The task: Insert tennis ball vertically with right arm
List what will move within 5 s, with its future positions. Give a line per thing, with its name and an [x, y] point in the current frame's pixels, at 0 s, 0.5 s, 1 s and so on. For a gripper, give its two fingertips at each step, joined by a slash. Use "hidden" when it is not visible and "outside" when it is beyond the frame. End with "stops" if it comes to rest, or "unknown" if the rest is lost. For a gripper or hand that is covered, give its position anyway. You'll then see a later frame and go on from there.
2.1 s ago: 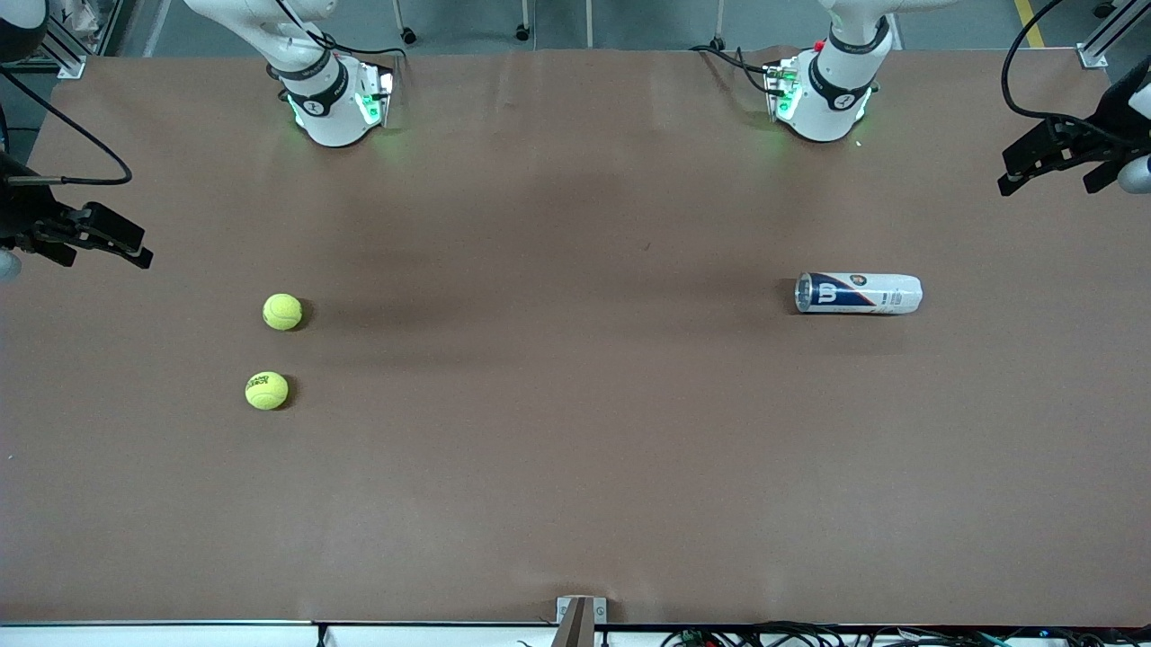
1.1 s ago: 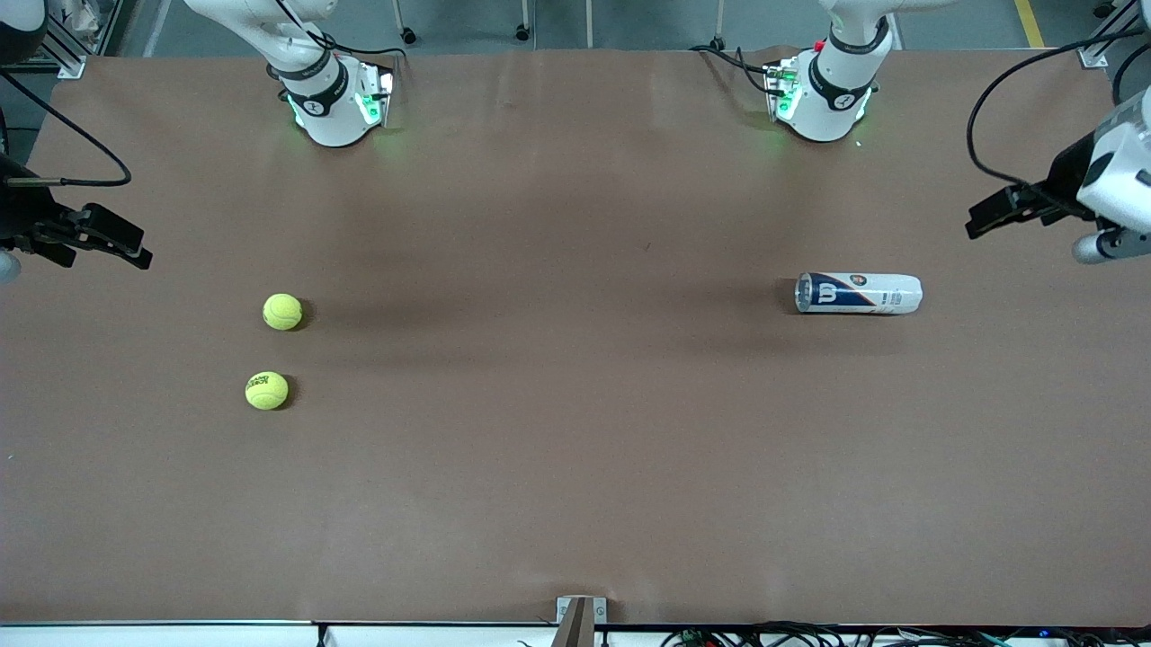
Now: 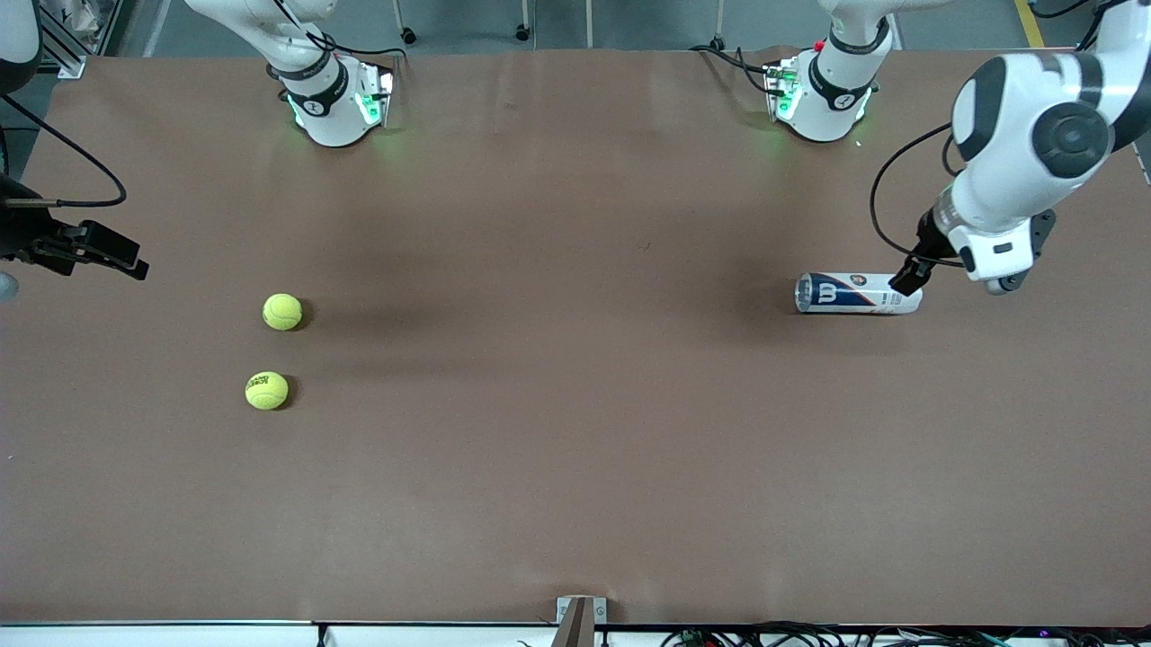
yellow tennis ball: [266, 390] [266, 390] [266, 390] [266, 390] [266, 390] [266, 390] [266, 390] [266, 390] [283, 381] [337, 354] [390, 328]
white and blue tennis ball can: [858, 293] [858, 293] [858, 293] [858, 293] [858, 295] [848, 307] [795, 324] [714, 336] [647, 345] [606, 348] [565, 352]
robot's left gripper: [897, 284]/[923, 239] [885, 304]/[897, 257] [869, 313]/[870, 267] [862, 314]/[863, 270] [859, 311]/[858, 274] [862, 327]/[860, 294] [799, 345]/[800, 309] [701, 361]/[706, 324] [636, 374]/[640, 335] [584, 383]/[584, 345] [555, 387]/[553, 348]
robot's right gripper: [74, 268]/[142, 272] [96, 325]/[160, 330] [146, 380]/[203, 385] [174, 384]/[227, 389] [200, 384]/[250, 388] [220, 391]/[266, 394] [234, 391]/[279, 393] [240, 387]/[284, 389] [248, 388]/[279, 389] [274, 373]/[307, 373] [356, 319]/[393, 325]

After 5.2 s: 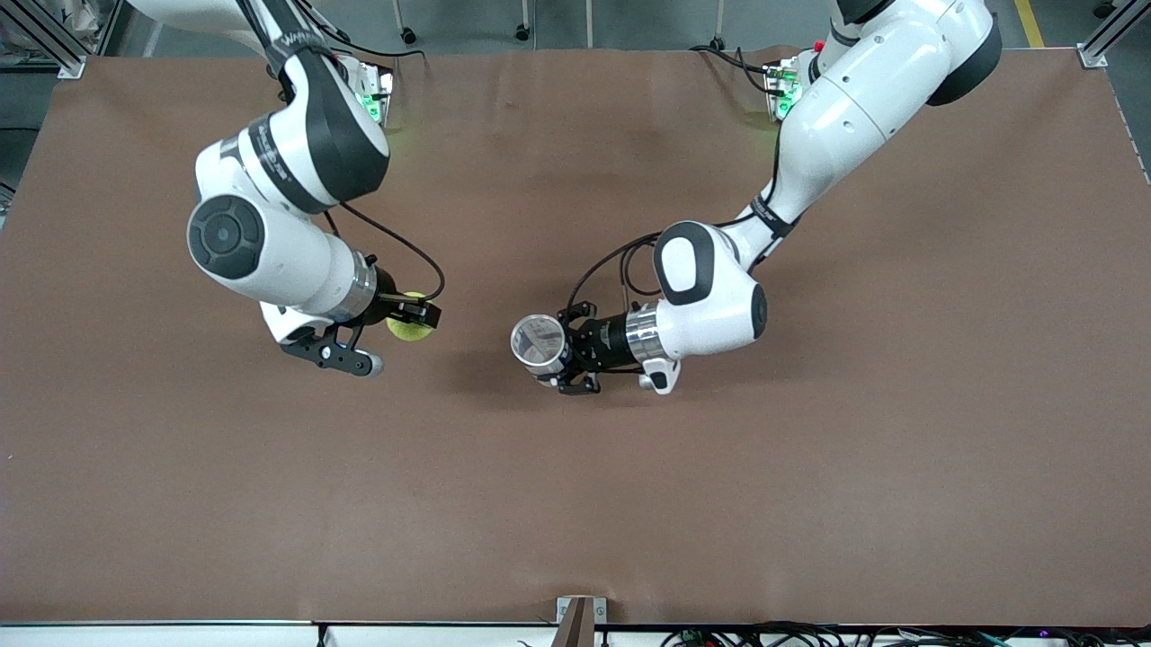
yellow tennis ball: [412, 316] [437, 319] [462, 322] [487, 325] [496, 334] [503, 340] [506, 343] [512, 353] stops
white and blue tennis ball can: [549, 354] [536, 352] [523, 350] [511, 349] stops
robot's left gripper: [539, 378]/[538, 339] [500, 361]/[502, 325] [501, 366]/[503, 330] [502, 370]/[504, 334] stops
robot's right gripper: [395, 309]/[432, 320] [446, 305]/[482, 319] [453, 311]/[488, 326] [472, 315]/[507, 328] [471, 315]/[510, 330] [458, 315]/[509, 336] [298, 333]/[354, 345] [209, 318]/[256, 322] [240, 312]/[285, 314] [244, 311]/[288, 313] [256, 311]/[299, 313]

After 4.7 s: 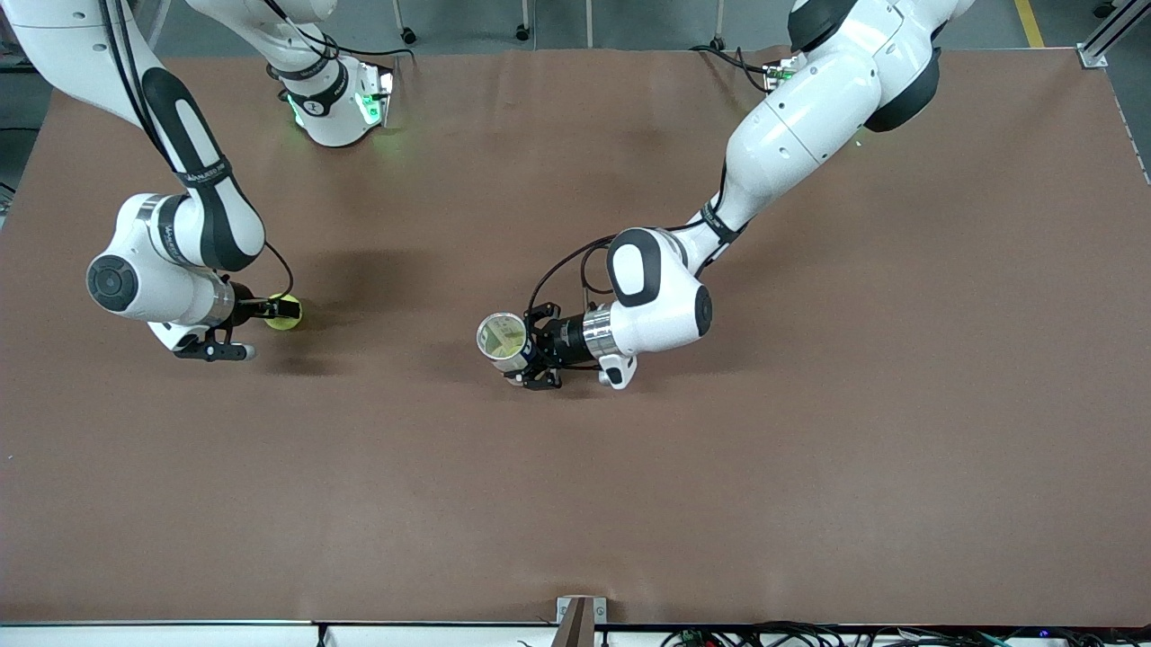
yellow tennis ball: [282, 311] [282, 311] [284, 311] [291, 299] [353, 307] [436, 324] [483, 331] [498, 334] [500, 336] [505, 343] [508, 345]
robot's right gripper: [249, 310]/[293, 312] [262, 310]/[303, 311] [272, 309]/[301, 310] [275, 294]/[310, 293] [343, 297]/[383, 302] [442, 326]/[478, 337] [470, 321]/[505, 333] [484, 319]/[519, 331] [483, 322]/[520, 334] [475, 321]/[527, 338] [382, 275]/[439, 296]

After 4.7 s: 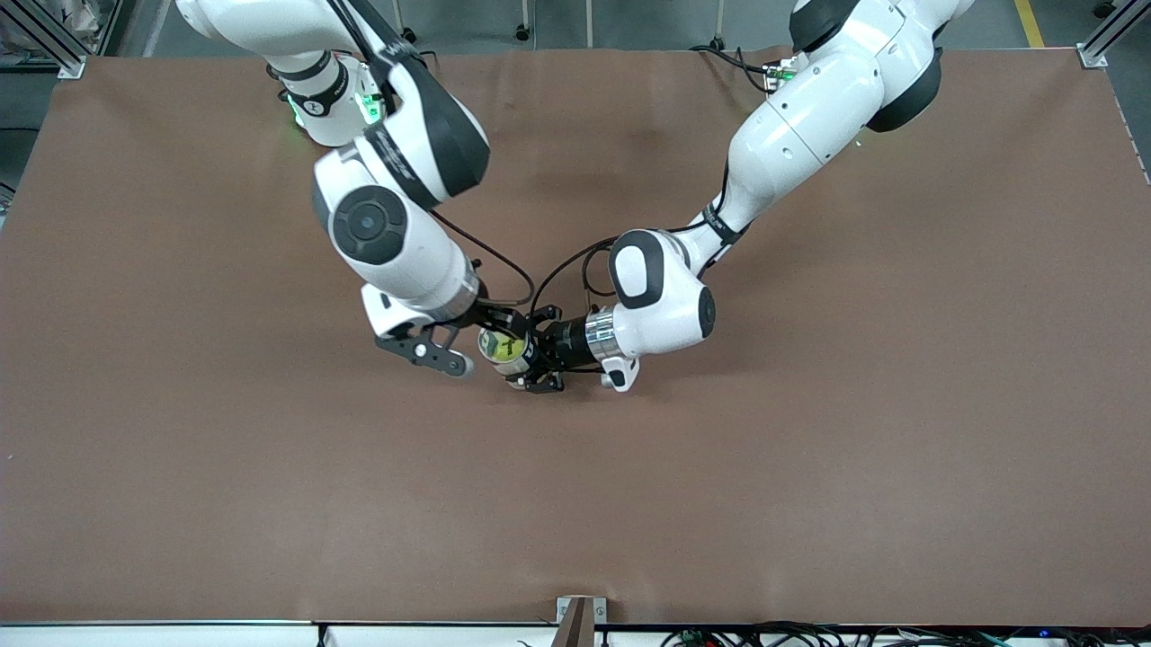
yellow tennis ball: [516, 359] [517, 360] [528, 368] [534, 374] stops
yellow tennis ball: [507, 345] [509, 346] [521, 357] [529, 363] stops
white and blue tennis ball can: [514, 354] [515, 354] [525, 363] [530, 367] stops
robot's left gripper: [508, 378]/[508, 341] [509, 378]/[508, 341] [520, 388]/[517, 351] [528, 394]/[524, 356] [532, 394]/[528, 348] [536, 392]/[533, 344] [538, 392]/[534, 343] [542, 397]/[538, 348] [547, 400]/[542, 351] [549, 392]/[546, 344] [558, 393]/[555, 345]
robot's right gripper: [459, 313]/[511, 331] [321, 252]/[379, 274] [200, 234]/[259, 244] [94, 253]/[159, 257] [48, 268]/[122, 271] [34, 279]/[110, 282] [33, 279]/[109, 282] [25, 278]/[102, 281] stops

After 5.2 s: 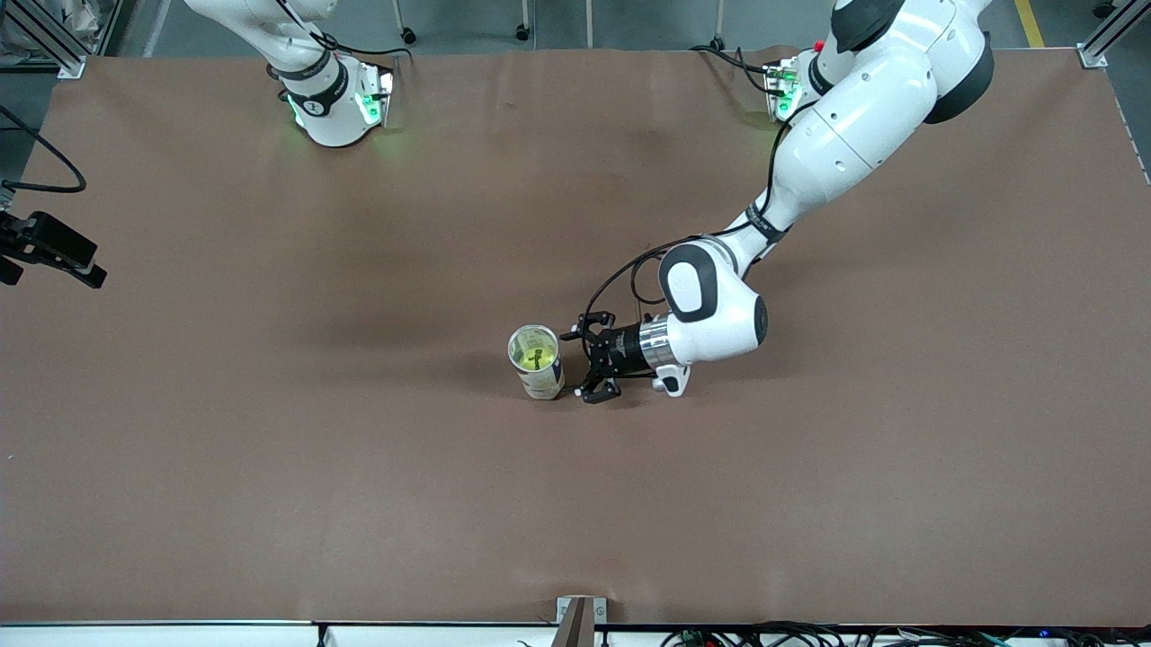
robot's left gripper: [564, 390]/[561, 341] [591, 384]/[595, 337] [648, 376]/[667, 332] [763, 383]/[792, 340] [812, 382]/[856, 349] [865, 333]/[925, 321] [887, 275]/[957, 272] [934, 231]/[1007, 229] [939, 192]/[1015, 197] [956, 173]/[1033, 176] [963, 176]/[1041, 177]

